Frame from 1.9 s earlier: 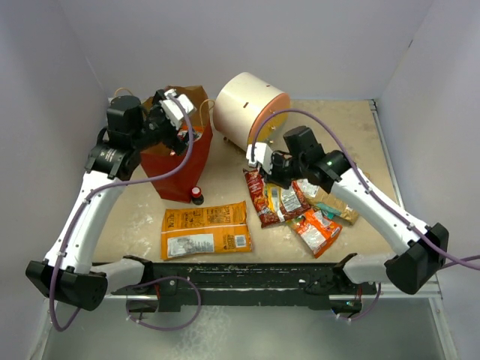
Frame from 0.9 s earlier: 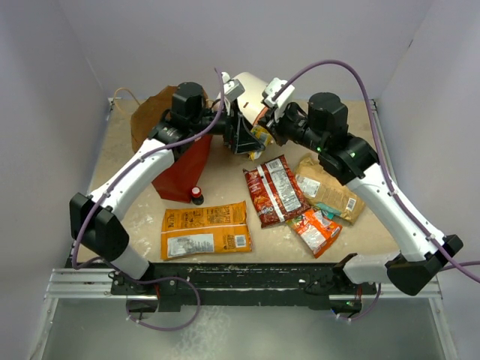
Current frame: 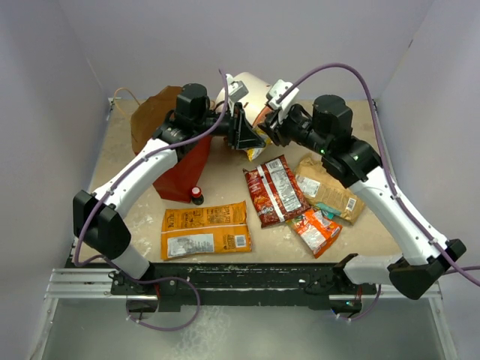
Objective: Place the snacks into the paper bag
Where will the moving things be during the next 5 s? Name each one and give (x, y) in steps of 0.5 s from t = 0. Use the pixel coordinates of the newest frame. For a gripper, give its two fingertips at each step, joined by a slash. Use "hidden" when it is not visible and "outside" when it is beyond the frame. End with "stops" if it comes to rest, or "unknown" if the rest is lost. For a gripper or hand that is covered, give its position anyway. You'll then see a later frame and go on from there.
small yellow candy packet: (258, 143) (232, 126) (170, 104) (180, 131) (190, 133) (192, 133) stops
tan snack bag: (329, 191) (329, 191) (329, 191) (329, 191) (329, 191) (329, 191) (329, 191) (330, 185) (318, 168) (314, 163) (314, 163)
robot's left gripper: (264, 140)/(265, 143) (236, 121)/(238, 125) (170, 93)/(173, 96) (177, 114)/(181, 116) (183, 120)/(189, 124) (164, 106)/(181, 119) (160, 116)/(180, 132) stops
robot's right gripper: (259, 123)/(265, 115) (281, 130)/(293, 113) (292, 158)/(303, 142) (301, 164)/(313, 150) (302, 168)/(314, 154) (313, 209)/(319, 188) (323, 213)/(329, 193) (329, 210)/(338, 189) (332, 186)/(342, 170) (331, 185)/(346, 169) (317, 217)/(322, 200)

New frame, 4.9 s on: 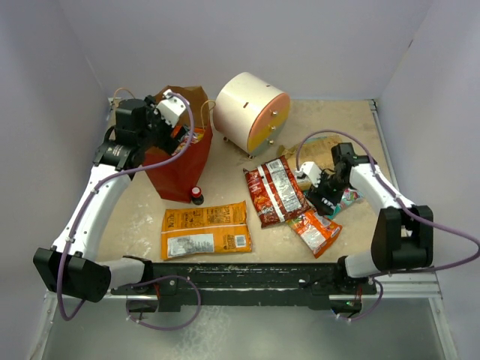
small orange snack bag: (315, 232) (313, 235) (311, 234) (313, 223) (309, 182) (290, 156) (276, 153) (273, 158) (265, 151) (204, 110) (166, 97)
robot's left gripper: (158, 118)/(180, 136) (159, 118)/(180, 137) (159, 120)/(180, 139) (157, 113)/(179, 133) (178, 113)/(195, 136) (225, 125)/(234, 147) (254, 133)/(260, 147) (266, 147)/(267, 149) (259, 145)/(259, 146) (200, 100)/(201, 101) (157, 87)/(159, 88)
robot's right gripper: (319, 214)/(325, 197) (314, 225)/(318, 210) (310, 223)/(312, 216) (311, 216)/(311, 216) (318, 175)/(319, 175) (297, 144)/(297, 143) (282, 145)/(282, 145) (282, 153)/(283, 151) (286, 165)/(294, 147) (298, 162)/(309, 143) (300, 163)/(311, 145)

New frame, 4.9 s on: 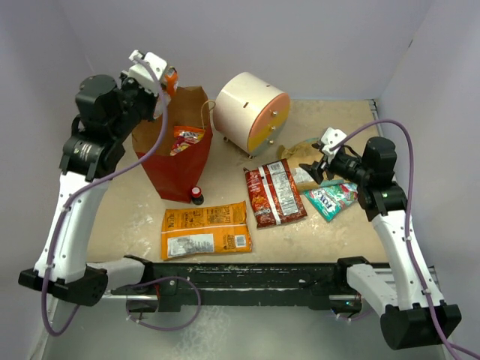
small orange snack bag: (165, 92) (174, 130) (181, 134) (185, 135) stops
teal Fox's candy bag: (332, 200) (332, 200) (332, 200) (332, 200) (332, 200) (332, 200) (332, 200) (332, 200) (331, 199) (340, 186) (332, 160)
robot's left gripper: (156, 86)/(158, 87) (173, 119)/(174, 120) (175, 134)/(178, 135) (172, 134)/(181, 139) (164, 121)/(181, 133) (158, 119)/(183, 137) (158, 125)/(183, 144) (160, 125)/(185, 145) (162, 126)/(186, 145) stops
robot's right gripper: (300, 163)/(311, 145) (300, 163)/(313, 144) (300, 164)/(313, 145) (300, 165)/(313, 145) (305, 160)/(321, 143) (320, 176)/(337, 162) (342, 185)/(360, 176) (344, 197)/(360, 192) (343, 196)/(347, 194) (352, 192)/(355, 191) (366, 169)/(369, 167)

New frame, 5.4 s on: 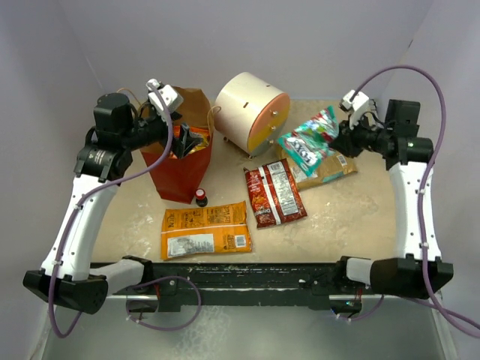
teal Fox's candy bag: (310, 140) (283, 108) (270, 109) (265, 115) (239, 108) (187, 94) (176, 116) (183, 137) (193, 142) stops
robot's left gripper: (184, 116)/(203, 137) (234, 111)/(245, 130) (256, 115)/(263, 126) (258, 120)/(258, 120) (230, 114)/(230, 114) (168, 97)/(168, 97) (169, 115)/(169, 115) (178, 130)/(181, 132) (169, 115)/(183, 129) (164, 111)/(187, 131) (165, 113)/(188, 134)
robot's right gripper: (331, 143)/(333, 140) (302, 113)/(304, 111) (285, 115)/(287, 113) (282, 120)/(284, 118) (283, 137)/(292, 122) (289, 158)/(299, 142) (294, 158)/(306, 141) (296, 157)/(309, 140) (297, 167)/(309, 153) (295, 185)/(306, 174) (294, 191)/(303, 183)

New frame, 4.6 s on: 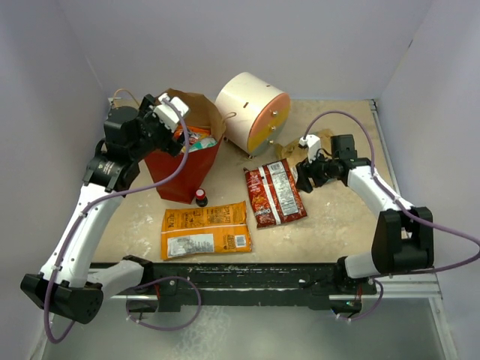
red Doritos bag: (275, 193) (275, 193) (272, 195) (284, 185) (288, 167) (277, 144) (274, 133) (274, 135) (258, 146) (223, 127) (199, 103)
robot's left gripper: (164, 112)/(187, 133) (165, 113)/(188, 134) (165, 114)/(188, 136) (174, 119)/(194, 143) (202, 129)/(214, 156) (242, 127)/(249, 157) (261, 131)/(266, 161) (258, 133)/(260, 144) (248, 136)/(248, 136) (200, 105)/(200, 105) (159, 70)/(159, 70)
robot's right gripper: (296, 186)/(307, 176) (293, 190)/(301, 182) (288, 200)/(291, 197) (292, 178)/(292, 178) (293, 159)/(293, 159) (286, 120)/(286, 120) (283, 115)/(283, 115) (282, 120)/(283, 120) (284, 132)/(289, 125) (293, 140)/(299, 127) (295, 140)/(301, 127)

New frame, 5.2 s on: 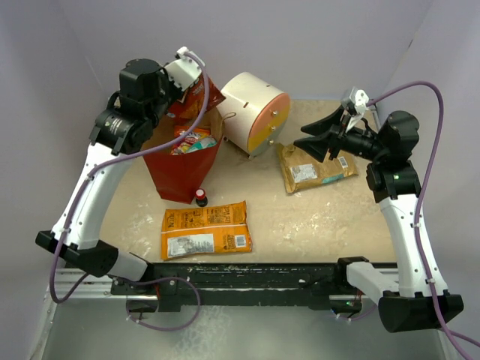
red Doritos bag: (193, 100) (175, 123) (173, 133) (180, 131) (187, 131) (187, 129) (185, 125) (172, 135) (164, 138) stops
robot's left gripper: (162, 82)/(162, 82) (155, 107)/(155, 107) (160, 124)/(160, 124) (171, 127)/(171, 127) (189, 132)/(190, 132) (189, 136)/(194, 138) (190, 124)/(190, 124) (170, 131)/(172, 132) (150, 133)/(159, 138) (136, 119)/(155, 130) (137, 107)/(164, 124)
robot's right gripper: (295, 140)/(301, 128) (295, 141)/(301, 129) (295, 141)/(301, 129) (295, 141)/(301, 129) (295, 141)/(301, 129) (294, 142)/(301, 129) (294, 143)/(300, 131) (294, 144)/(300, 131) (293, 144)/(300, 132) (294, 144)/(301, 132) (303, 151)/(314, 140)

